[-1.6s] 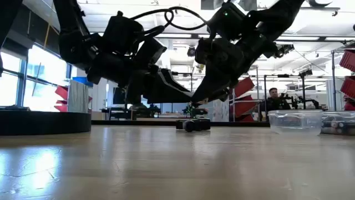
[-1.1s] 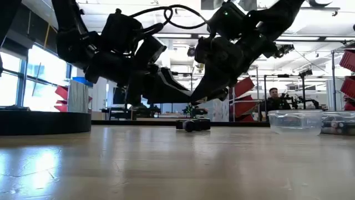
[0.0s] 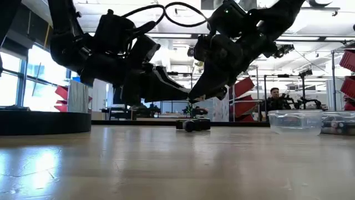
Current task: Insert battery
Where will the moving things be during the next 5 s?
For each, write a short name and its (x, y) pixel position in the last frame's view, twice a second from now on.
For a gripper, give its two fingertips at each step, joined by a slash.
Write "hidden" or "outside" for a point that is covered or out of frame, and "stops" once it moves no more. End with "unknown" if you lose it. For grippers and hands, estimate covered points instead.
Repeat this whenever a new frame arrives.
white remote control: (185, 97) (186, 96) (186, 96) (185, 98) (185, 97) (188, 92) (188, 92) (188, 92) (188, 92) (188, 92) (189, 79)
clear plastic tub: (296, 123) (296, 123) (296, 123) (296, 123) (296, 123) (296, 123) (296, 123) (294, 123) (286, 122) stops
left gripper: (189, 97)/(190, 91) (189, 97)/(189, 92) (189, 97)/(187, 92) (188, 101)/(186, 96) (189, 99)/(186, 95) (194, 93)/(191, 91) (194, 93)/(191, 91) (194, 93)/(191, 91) (194, 94)/(191, 91) (194, 94)/(191, 91) (193, 80)/(191, 79)
right gripper: (189, 98)/(192, 99) (193, 92)/(197, 95) (197, 87)/(201, 92) (262, 89)/(265, 88) (295, 119)/(298, 117) (285, 127)/(289, 126) (279, 124)/(285, 122) (275, 122)/(280, 121) (270, 129)/(274, 128) (272, 127)/(275, 126) (249, 98)/(252, 97)

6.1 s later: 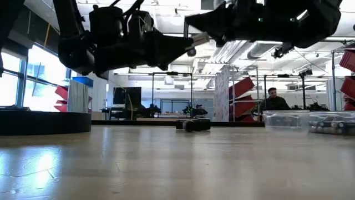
white remote control: (190, 43) (190, 37) (189, 33) (189, 34) (188, 42) (188, 43) (188, 44) (188, 44) (187, 43) (187, 47) (176, 59)
black cylindrical battery: (186, 28) (189, 22) (191, 17) (189, 21) (187, 29) (188, 30) (189, 31) (190, 32) (186, 33) (172, 74) (160, 133)
left gripper: (193, 41)/(191, 47) (191, 35)/(190, 41) (190, 30)/(189, 37) (190, 31)/(189, 38) (190, 39)/(189, 46) (190, 40)/(189, 46) (190, 41)/(189, 47) (190, 42)/(189, 48) (190, 41)/(189, 46) (190, 45)/(188, 50) (181, 57)/(179, 61)
right gripper: (185, 19)/(186, 18) (188, 13)/(190, 11) (191, 8)/(192, 6) (190, 13)/(191, 11) (189, 21)/(191, 19) (191, 24)/(193, 21) (193, 26)/(195, 23) (195, 29)/(197, 26) (201, 30)/(200, 25) (203, 34)/(200, 27) (196, 51)/(196, 46)

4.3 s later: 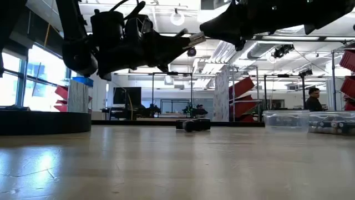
white remote control: (187, 43) (186, 53) (163, 67) (139, 81) (130, 85) (129, 85) (129, 85) (138, 89) (165, 118) (169, 125) (171, 128)
black cylindrical battery: (180, 35) (160, 133) (160, 134) (159, 134) (160, 134) (159, 134) (158, 134) (169, 119) (191, 93) (191, 113) (187, 120)
left gripper: (190, 41)/(189, 46) (189, 51)/(187, 56) (168, 67)/(166, 68) (147, 82)/(144, 81) (138, 87)/(136, 85) (136, 88)/(134, 86) (137, 88)/(134, 86) (144, 92)/(142, 90) (168, 119)/(166, 117) (175, 127)/(172, 125) (177, 131)/(175, 128)
right gripper: (204, 34)/(200, 27) (202, 35)/(200, 28) (186, 74)/(190, 73) (171, 113)/(179, 118) (156, 126)/(171, 133) (149, 131)/(165, 137) (155, 133)/(165, 137) (173, 121)/(177, 122) (194, 95)/(198, 96) (195, 115)/(197, 115) (191, 122)/(194, 123)

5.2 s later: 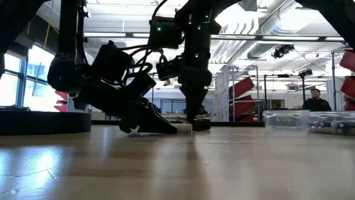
right gripper: (189, 122)/(192, 122) (187, 123)/(190, 123) (187, 125)/(190, 125) (188, 124)/(190, 124) (187, 122)/(189, 122) (187, 122)/(189, 123) (186, 123)/(188, 123) (188, 122)/(191, 122) (193, 119)/(198, 121) (195, 124)/(198, 125) (197, 125)/(199, 126)

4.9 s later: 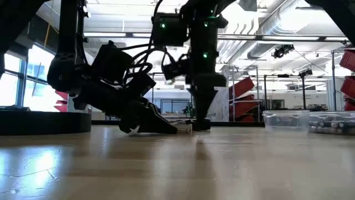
right gripper: (198, 126)/(200, 127) (194, 124)/(196, 125) (191, 123)/(193, 124) (189, 123)/(193, 125) (188, 123)/(194, 128) (184, 122)/(189, 126) (169, 119)/(171, 120) (167, 121)/(170, 121) (172, 112)/(175, 113) (170, 115)/(173, 116) (168, 118)/(171, 118)

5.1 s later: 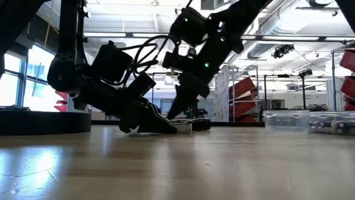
white remote control: (171, 128) (171, 128) (171, 128) (171, 125) (169, 110) (164, 83) (163, 57) (164, 52) stops
left gripper: (177, 131)/(175, 128) (177, 131)/(175, 128) (177, 131)/(175, 128) (177, 129)/(174, 126) (174, 113)/(171, 111) (168, 86)/(166, 85) (166, 56)/(164, 60) (166, 51)/(167, 57) (166, 51)/(167, 57) stops
right gripper: (168, 118)/(170, 119) (168, 120)/(171, 120) (166, 117)/(168, 118) (170, 93)/(172, 95) (180, 90)/(182, 94) (176, 72)/(176, 81) (172, 49)/(172, 63) (171, 44)/(170, 58) (170, 43)/(169, 53) stops

